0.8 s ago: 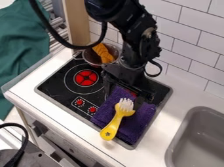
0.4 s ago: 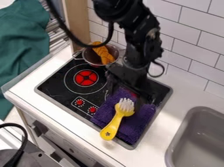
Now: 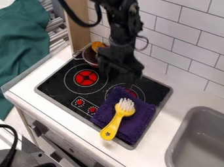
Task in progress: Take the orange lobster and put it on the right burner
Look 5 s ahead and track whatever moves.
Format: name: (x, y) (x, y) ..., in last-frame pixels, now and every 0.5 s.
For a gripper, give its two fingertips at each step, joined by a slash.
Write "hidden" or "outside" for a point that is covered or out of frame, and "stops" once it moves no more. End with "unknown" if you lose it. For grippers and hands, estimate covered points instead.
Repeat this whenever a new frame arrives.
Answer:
orange toy lobster: (103, 53) (103, 53) (103, 53) (103, 53) (102, 53) (100, 53) (99, 53) (99, 53) (97, 54) (95, 54) (106, 51)
silver two-handled pot: (101, 55) (101, 55) (101, 55) (101, 55) (100, 55) (98, 55) (97, 55) (97, 55) (96, 55) stops
black robot gripper: (103, 76)/(129, 87) (101, 63)/(126, 68) (102, 59)/(126, 63) (100, 58)/(124, 62) (97, 58)/(121, 61) (98, 53)/(122, 54) (96, 49)/(120, 48) (90, 49)/(113, 49) (85, 56)/(108, 56) (88, 62)/(101, 62) (101, 59)/(110, 61)

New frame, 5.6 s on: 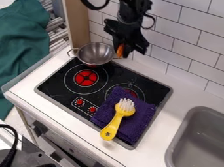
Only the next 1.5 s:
orange toy lobster: (124, 46) (132, 53) (140, 61) (147, 67)
black robot gripper: (117, 54)/(125, 58) (125, 62)/(134, 66) (133, 69)/(142, 74) (139, 75)/(149, 80)

